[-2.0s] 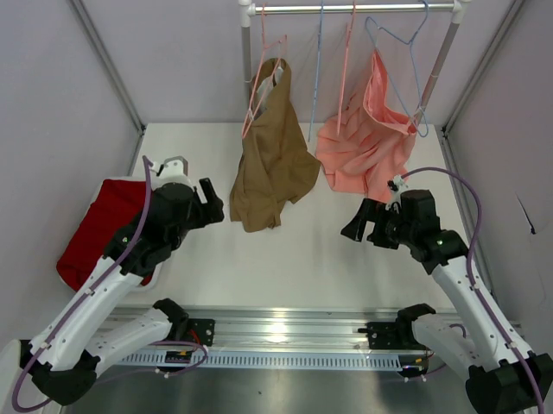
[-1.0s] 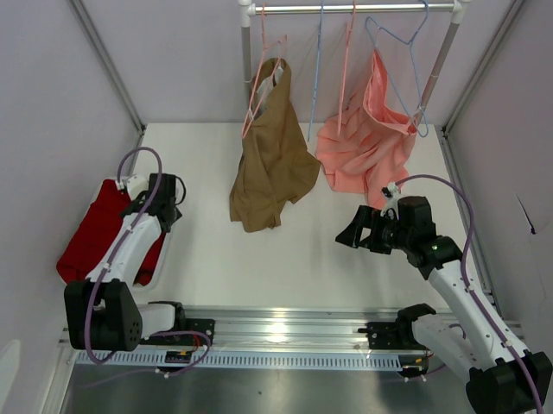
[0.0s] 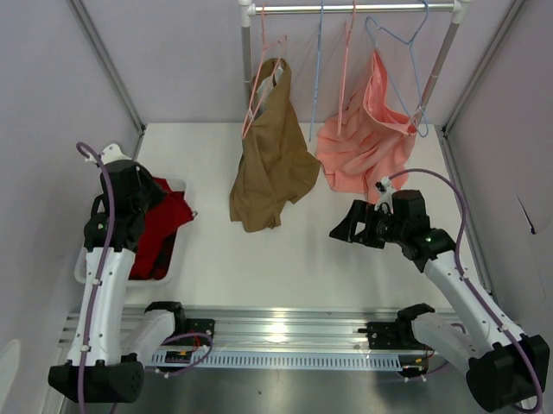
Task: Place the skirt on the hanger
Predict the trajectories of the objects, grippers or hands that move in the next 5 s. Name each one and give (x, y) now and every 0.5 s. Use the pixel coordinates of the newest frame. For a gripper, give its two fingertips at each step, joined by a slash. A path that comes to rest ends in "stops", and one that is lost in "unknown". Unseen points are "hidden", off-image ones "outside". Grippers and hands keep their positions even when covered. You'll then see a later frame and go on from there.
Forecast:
red skirt: (142, 225) (160, 202) (195, 189) (243, 228) (249, 249) (249, 249) (251, 249) (251, 249) (251, 249) (255, 250) (261, 251)
robot's left gripper: (159, 186)/(159, 186) (153, 142)/(153, 142) (179, 109)/(179, 109) (235, 173)/(235, 173) (251, 222)/(251, 222) (252, 223)/(252, 223) (254, 225)/(254, 225) (254, 229)/(254, 229) (245, 240)/(261, 242) (239, 255)/(256, 258) (244, 263)/(263, 271)
robot's right gripper: (331, 234)/(352, 238) (306, 221)/(327, 220) (304, 209)/(326, 207) (311, 209)/(333, 206) (287, 263)/(310, 253) (280, 277)/(305, 262) (275, 283)/(300, 264) (294, 254)/(296, 253) (304, 248)/(304, 248) (313, 242)/(313, 242) (322, 234)/(322, 234)

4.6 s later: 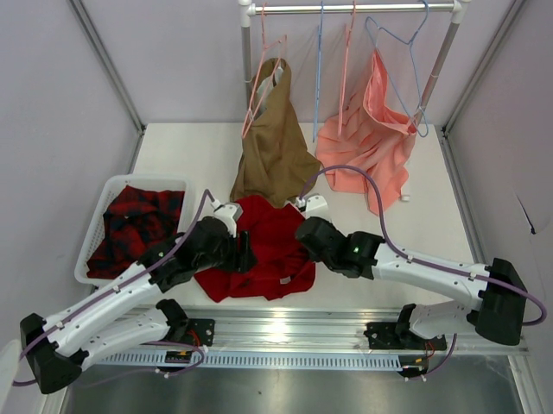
red skirt: (257, 250) (262, 251) (267, 252) (272, 252) (280, 251) (308, 255) (314, 260) (311, 265) stops
robot's left gripper: (239, 257)/(256, 261) (244, 264)/(264, 272) (258, 279)/(276, 291) (253, 284)/(273, 291) (263, 277)/(264, 277) (301, 246)/(301, 246) (276, 266)/(276, 266) (278, 268)/(280, 268) (266, 258)/(279, 259) (264, 261)/(281, 266) (256, 248)/(275, 255)
robot's right gripper: (314, 242)/(314, 242) (323, 233)/(323, 233) (331, 235)/(331, 235) (338, 237)/(338, 237) (351, 235)/(351, 235) (380, 183)/(380, 183) (345, 240)/(345, 240) (343, 267)/(343, 267) (338, 251)/(349, 253) (331, 249)/(351, 249) (343, 183)/(362, 184)

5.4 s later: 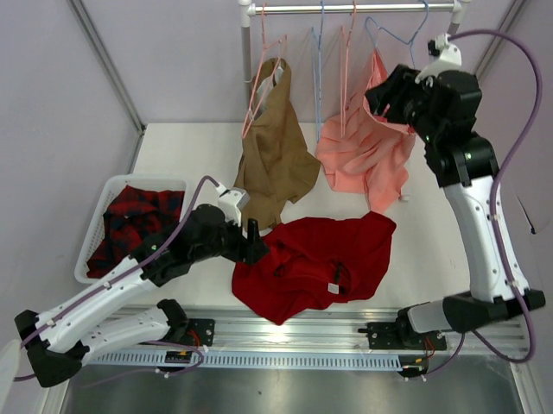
pink wire hanger: (346, 67) (346, 67) (346, 68) (352, 69) (368, 72) (383, 85) (394, 114) (390, 88) (385, 69) (399, 68) (404, 90)
metal clothes rack: (356, 62) (356, 62) (356, 62) (357, 63) (360, 67) (370, 79) (389, 102) (393, 87) (397, 73) stops
brown skirt: (271, 157) (271, 157) (271, 157) (271, 157) (272, 157) (275, 158) (285, 163) (288, 157) (292, 151) stops
salmon pleated skirt: (368, 143) (368, 143) (368, 143) (368, 144) (369, 145) (374, 153) (391, 181) (389, 174) (391, 166) (393, 162) (393, 161)
blue wire hanger: (317, 69) (317, 69) (317, 69) (318, 70) (319, 72) (326, 82) (351, 104) (349, 83) (354, 68) (355, 72) (355, 72)
pink wire hanger: (263, 71) (263, 71) (263, 71) (263, 72) (263, 74) (269, 80) (286, 85) (289, 74) (294, 65) stops
blue wire hanger: (402, 65) (402, 65) (402, 65) (404, 67) (408, 72) (419, 88) (434, 124) (437, 104) (441, 84) stops
robot's right gripper: (368, 93)/(387, 96) (343, 70)/(361, 72) (338, 69)/(351, 69) (346, 65)/(347, 65) (358, 55)/(358, 55) (381, 81)/(381, 81) (393, 104)/(393, 104) (386, 84)/(386, 84) (378, 61)/(378, 61) (386, 63)/(386, 63) (404, 69)/(404, 69)

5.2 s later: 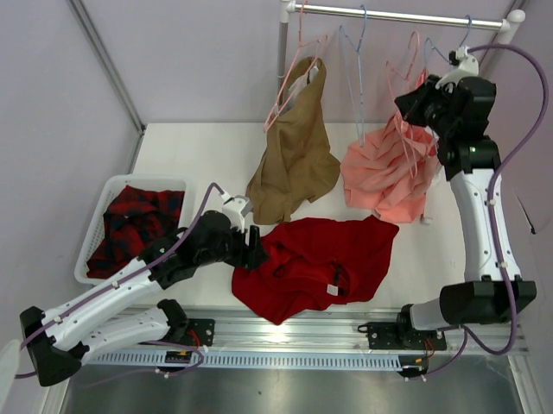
pink wire hanger: (404, 102) (399, 191) (380, 247) (378, 263) (375, 266) (375, 272) (377, 275) (376, 277) (373, 283) (374, 289) (373, 290)
robot's left gripper: (251, 250)/(268, 257) (265, 260)/(279, 268) (278, 270)/(290, 277) (280, 274)/(291, 279) (281, 266)/(293, 271) (280, 266)/(291, 270) (277, 267)/(287, 271) (282, 268)/(284, 269) (285, 267)/(285, 267) (280, 271)/(286, 274) (277, 272)/(283, 275)
robot's right gripper: (399, 98)/(399, 98) (391, 173)/(391, 173) (374, 241)/(374, 241) (371, 254)/(371, 254) (369, 257)/(369, 257) (369, 263)/(369, 263) (370, 268)/(370, 268) (369, 268)/(369, 268) (366, 276)/(366, 276) (366, 282)/(366, 282) (366, 282)/(366, 282)

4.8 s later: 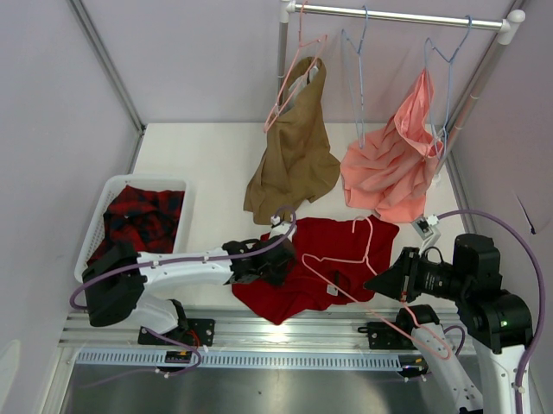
pink wire hanger: (373, 290) (373, 290) (369, 292) (361, 294) (353, 292) (349, 291) (345, 292) (345, 292) (349, 285) (349, 287) (348, 291)
robot's left gripper: (278, 273)/(284, 276) (279, 272)/(282, 273) (281, 272)/(281, 272) (282, 269)/(282, 269) (276, 271)/(276, 271) (277, 273)/(277, 273) (269, 276)/(273, 277) (263, 277)/(265, 277) stops
robot's right gripper: (366, 282)/(366, 282) (366, 282)/(366, 282) (362, 285)/(362, 285) (356, 289)/(356, 289) (348, 288)/(348, 288) (345, 287)/(345, 287) (342, 288)/(342, 288) (341, 290)/(341, 290) (348, 279)/(348, 279) (347, 282)/(347, 282) (345, 287)/(345, 287)

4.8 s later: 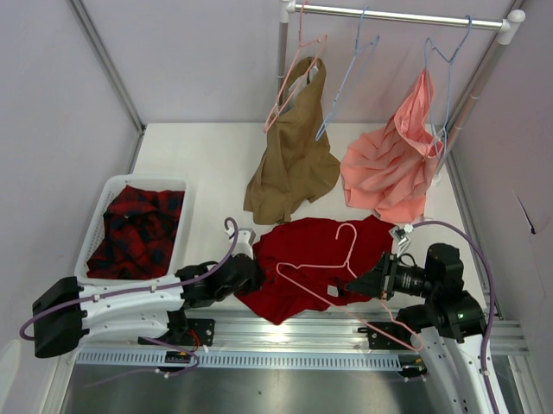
pink wire hanger: (349, 290) (345, 292) (339, 292) (336, 291) stops
robot's right gripper: (346, 285)/(346, 285) (342, 291)/(342, 291) (336, 287)/(336, 287) (331, 288)/(331, 288) stops

